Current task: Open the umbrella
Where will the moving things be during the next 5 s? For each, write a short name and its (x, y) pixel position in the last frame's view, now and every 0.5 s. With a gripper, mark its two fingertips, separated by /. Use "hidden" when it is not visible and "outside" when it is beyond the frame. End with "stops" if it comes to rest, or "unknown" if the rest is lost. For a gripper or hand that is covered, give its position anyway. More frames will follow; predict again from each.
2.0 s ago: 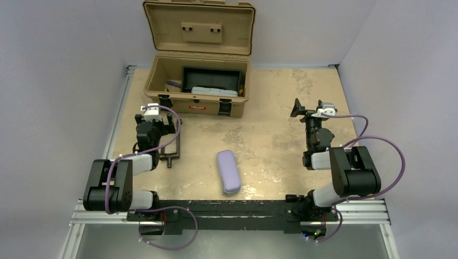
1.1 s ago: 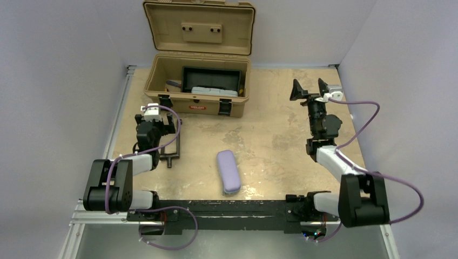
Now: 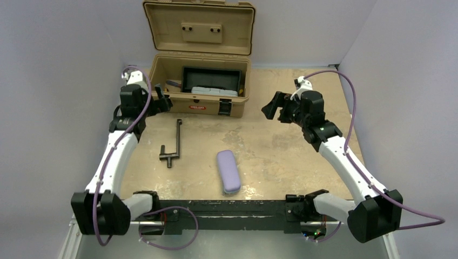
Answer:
lavender zippered umbrella case: (228, 172) (228, 172) (228, 172) (228, 172) (224, 170) (204, 153) (189, 131) (178, 112) (179, 109) (179, 104) (174, 103)
robot's left gripper: (143, 106)/(165, 101) (148, 153)/(168, 141) (159, 163)/(180, 155) (162, 168)/(182, 161) (160, 172)/(180, 167) (155, 167)/(175, 162) (151, 151)/(168, 149) (158, 139)/(171, 139) (164, 130)/(175, 130) (169, 124)/(180, 122) (177, 119)/(186, 116)
robot's right gripper: (263, 109)/(279, 111) (232, 139)/(250, 136) (219, 166)/(238, 162) (219, 174)/(237, 170) (216, 174)/(230, 171) (196, 156)/(210, 154) (178, 128)/(192, 131) (168, 111)/(181, 117) (169, 108)/(182, 114) (168, 105)/(181, 110) (162, 102)/(176, 104)

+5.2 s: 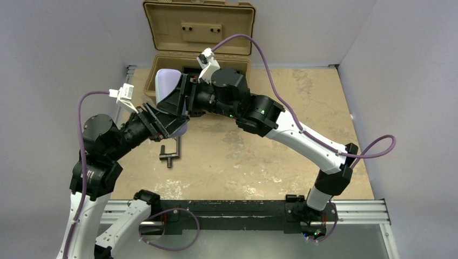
lavender zippered umbrella case: (171, 103) (169, 102) (161, 99) (155, 89) (154, 77) (151, 72) (150, 70) (150, 69) (148, 68) (149, 68) (150, 72)
robot's left gripper: (180, 118)/(188, 116) (180, 118)/(186, 116) (172, 118)/(178, 116) (169, 103)/(175, 100) (172, 91)/(176, 91) (170, 86)/(174, 88) (170, 85)/(174, 86) (170, 84)/(174, 85) (169, 83)/(173, 84) (169, 82)/(173, 84) (168, 89)/(173, 89)
robot's right gripper: (159, 106)/(173, 106) (156, 105)/(175, 104) (190, 93)/(207, 86) (200, 140)/(209, 123) (183, 138)/(194, 118) (168, 122)/(181, 105) (161, 120)/(170, 109) (159, 117)/(166, 108) (159, 115)/(163, 109) (159, 113)/(160, 112) (167, 117)/(168, 116)

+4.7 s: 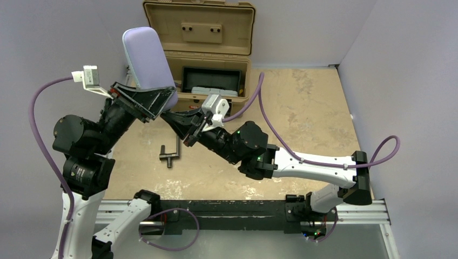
lavender zippered umbrella case: (150, 69) (151, 74) (151, 77) (150, 80) (148, 79) (147, 79) (147, 77) (149, 78) (158, 87) (163, 92) (171, 100)
robot's left gripper: (169, 84)/(174, 85) (168, 90)/(173, 91) (169, 91)/(173, 92) (168, 95)/(172, 95) (167, 93)/(171, 94) (167, 93)/(171, 94) (166, 92)/(171, 93) (167, 92)/(172, 93) (173, 102)/(177, 102) (176, 109)/(181, 110) (181, 121)/(186, 121)
robot's right gripper: (161, 114)/(161, 113) (171, 118)/(171, 116) (183, 116)/(184, 115) (179, 125)/(188, 114) (158, 132)/(169, 116) (158, 124)/(163, 117) (159, 120)/(161, 116) (160, 119)/(161, 118) (168, 126)/(169, 125) (175, 126)/(176, 125) (179, 125)/(180, 124)

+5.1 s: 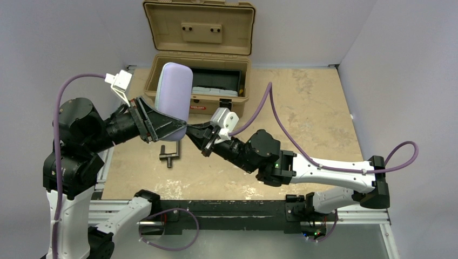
lavender zippered umbrella case: (172, 102) (177, 120) (180, 131) (187, 136) (195, 146) (198, 158) (190, 152) (188, 145) (191, 148) (195, 153) (195, 156)
robot's left gripper: (182, 122)/(187, 122) (182, 137)/(187, 137) (183, 149)/(187, 149) (189, 158)/(193, 160) (204, 165)/(209, 169) (192, 177)/(200, 180) (179, 168)/(188, 173) (172, 156)/(179, 166) (177, 154)/(181, 167) (181, 162)/(183, 175) (176, 153)/(183, 177)
robot's right gripper: (180, 125)/(181, 124) (187, 121)/(188, 119) (199, 106)/(200, 105) (211, 110)/(212, 109) (224, 111)/(225, 109) (231, 116)/(251, 93) (214, 131)/(224, 95) (196, 153)/(196, 122) (197, 158)/(198, 129) (196, 159)/(193, 139) (197, 156)/(196, 144)

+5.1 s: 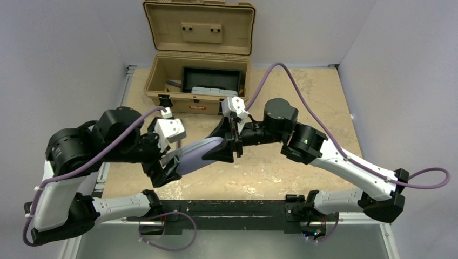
lavender zippered umbrella case: (195, 157) (215, 105) (215, 94) (212, 88) (208, 85) (206, 88) (204, 90) (197, 91) (199, 92) stops
robot's left gripper: (171, 149)/(181, 176) (167, 127)/(187, 141) (179, 97)/(187, 103) (200, 82)/(209, 88) (200, 73)/(204, 78) (204, 71)/(206, 75) (196, 75)/(201, 79) (189, 75)/(196, 79) (196, 77)/(203, 82) stops
robot's right gripper: (202, 154)/(202, 142) (223, 101)/(228, 96) (230, 81)/(230, 81) (226, 80)/(225, 81) (221, 86)/(218, 86) (224, 87)/(218, 82) (246, 96)/(256, 78) (234, 123)/(247, 102) (222, 118)/(233, 102) (224, 112)/(225, 109) (223, 111)/(224, 109)

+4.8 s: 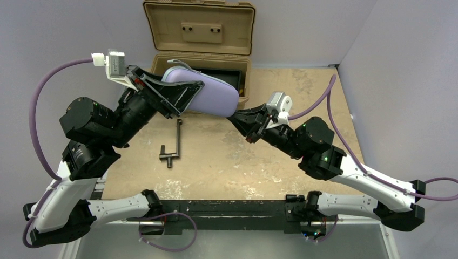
lavender zippered umbrella case: (200, 92) (196, 100) (194, 107) (190, 122) (194, 139) (195, 148) (192, 153) (195, 155) (207, 164) (213, 166) (216, 167)
robot's left gripper: (195, 76)/(202, 80) (192, 82)/(199, 87) (191, 90)/(198, 97) (191, 106)/(198, 113) (196, 122)/(203, 129) (202, 134)/(208, 140) (196, 139)/(203, 144) (196, 143)/(204, 144) (206, 157)/(216, 155) (208, 162)/(218, 161) (206, 158)/(229, 155)
robot's right gripper: (224, 112)/(224, 110) (225, 109)/(226, 107) (224, 110)/(225, 109) (216, 124)/(217, 122) (210, 135)/(211, 134) (208, 133)/(209, 131) (208, 142)/(224, 122) (215, 156)/(234, 144) (220, 160)/(238, 153) (222, 161)/(239, 155) (223, 163)/(241, 157)

